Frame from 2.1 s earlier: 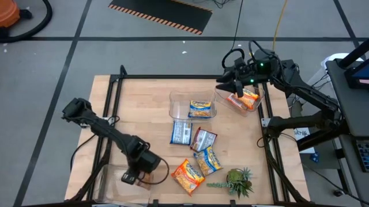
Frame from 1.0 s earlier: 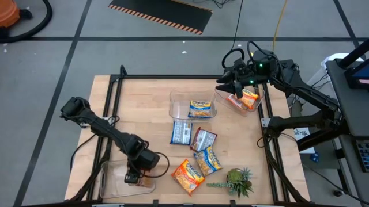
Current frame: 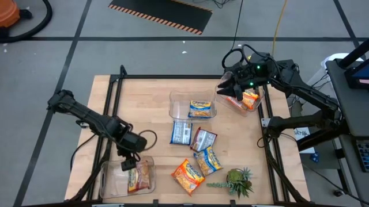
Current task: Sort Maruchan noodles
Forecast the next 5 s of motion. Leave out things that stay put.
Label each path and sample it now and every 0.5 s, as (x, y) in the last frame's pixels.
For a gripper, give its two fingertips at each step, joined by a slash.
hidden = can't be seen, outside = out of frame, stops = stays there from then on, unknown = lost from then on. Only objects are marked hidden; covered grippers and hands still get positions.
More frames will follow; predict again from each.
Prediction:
robot's left gripper: (129, 158)/(131, 168) (133, 148)/(136, 157) (146, 143)/(148, 152) (148, 143)/(148, 153) (148, 143)/(149, 152) (148, 143)/(149, 152) (148, 142)/(150, 151) (149, 140)/(151, 148) (150, 139)/(151, 149) (150, 138)/(151, 148) (151, 136)/(152, 146)
robot's right gripper: (217, 92)/(218, 87) (215, 110)/(216, 105) (212, 131)/(216, 126) (210, 145)/(217, 142) (206, 149)/(213, 145) (207, 153)/(213, 148) (210, 154)/(215, 151) (206, 154)/(210, 151) (206, 155)/(208, 153) (206, 152)/(206, 152) (205, 151)/(206, 151)

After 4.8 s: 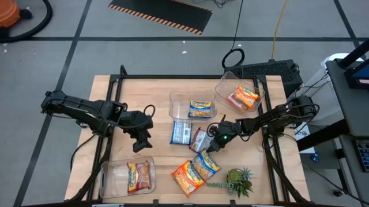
blue and yellow ramen packet: (205, 165) (205, 165) (205, 165) (204, 165) (201, 165) (202, 158) (203, 155) (204, 155) stops
robot's left gripper: (151, 137)/(152, 147) (151, 136)/(152, 146) (152, 133)/(153, 143) (154, 128)/(155, 138) (154, 127)/(156, 136) (164, 122)/(166, 131) (179, 129)/(181, 138) (190, 135)/(190, 145) (194, 142)/(193, 151) (201, 144)/(199, 153) (200, 151)/(199, 158)
robot's right gripper: (206, 151)/(206, 151) (206, 154)/(208, 153) (210, 159)/(212, 157) (209, 159)/(210, 158) (205, 156)/(205, 156) (203, 152)/(203, 152) (204, 150)/(204, 150) stops

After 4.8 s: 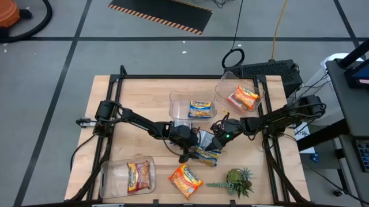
blue and yellow ramen packet: (206, 155) (208, 155) (207, 152) (203, 151) (204, 153) (205, 155) (205, 155) (204, 156) (198, 162) stops
robot's left gripper: (201, 149)/(198, 158) (200, 150)/(200, 154) (202, 147)/(201, 151) (201, 132)/(200, 136) (194, 120)/(193, 123) (189, 123)/(189, 126) (187, 125)/(187, 128) (186, 128)/(186, 131) (186, 128)/(186, 131) (183, 127)/(184, 131) (182, 133)/(182, 136)
robot's right gripper: (205, 149)/(205, 149) (204, 148)/(204, 148) (202, 134)/(202, 134) (213, 119)/(213, 119) (218, 113)/(219, 113) (216, 135)/(217, 134) (212, 152)/(214, 149) (206, 156)/(209, 153) (204, 156)/(204, 155) (204, 156)/(204, 156) (207, 160)/(208, 159)

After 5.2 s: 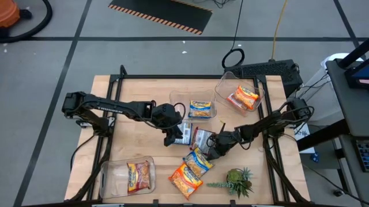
blue and yellow ramen packet: (198, 162) (198, 162) (192, 159) (191, 158) (190, 158) (190, 159) (190, 159) (190, 159) (191, 152) (191, 145) (190, 141)
robot's left gripper: (182, 134)/(182, 138) (182, 134)/(182, 138) (181, 135)/(181, 139) (180, 145)/(180, 149) (180, 141)/(181, 149) (184, 144)/(184, 152) (187, 149)/(186, 155) (188, 150)/(187, 153) (189, 148)/(188, 150) (191, 142)/(190, 144) (189, 123)/(189, 125)
robot's right gripper: (206, 160)/(209, 159) (208, 161)/(209, 161) (201, 155)/(201, 155) (200, 154)/(200, 154) (199, 153)/(199, 153) (197, 152)/(197, 152) (197, 152)/(197, 152) (196, 149)/(196, 149) (195, 141)/(195, 140) (198, 133)/(199, 132) (209, 114)/(209, 113)

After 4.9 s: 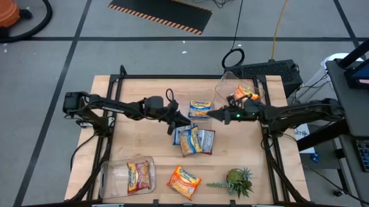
blue and yellow ramen packet: (190, 141) (190, 141) (190, 141) (190, 141) (188, 142) (185, 143) (184, 141) (183, 134) (189, 116) (197, 96) (202, 101)
robot's left gripper: (190, 123)/(190, 125) (183, 130)/(183, 132) (174, 131)/(176, 137) (171, 133)/(172, 139) (174, 129)/(175, 136) (174, 128)/(175, 135) (170, 125)/(172, 131) (163, 112)/(166, 118) (162, 105)/(166, 110) (161, 102)/(166, 106) (160, 99)/(165, 103)
robot's right gripper: (207, 114)/(207, 113) (210, 127)/(211, 127) (202, 132)/(203, 132) (196, 138)/(201, 138) (190, 141)/(195, 141) (190, 140)/(191, 140) (188, 141)/(189, 141) (188, 131)/(188, 131) (196, 111)/(197, 111) (205, 90)/(205, 91) (203, 76)/(202, 76)

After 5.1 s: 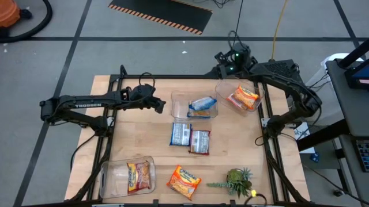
robot's left gripper: (160, 99)/(165, 102) (161, 101)/(167, 105) (163, 101)/(168, 105) (164, 104)/(168, 108) (165, 108)/(169, 113) (163, 114)/(167, 120) (160, 117)/(164, 121) (168, 119)/(173, 122) (170, 126)/(174, 128) (170, 128)/(174, 131) (169, 130)/(173, 134)
robot's right gripper: (202, 76)/(201, 76) (200, 87)/(200, 87) (206, 100)/(207, 99) (209, 104)/(210, 103) (205, 107)/(206, 107) (205, 104)/(206, 104) (209, 127)/(211, 126) (211, 143)/(214, 142) (210, 148)/(215, 146) (205, 153)/(210, 151) (205, 154)/(210, 152)

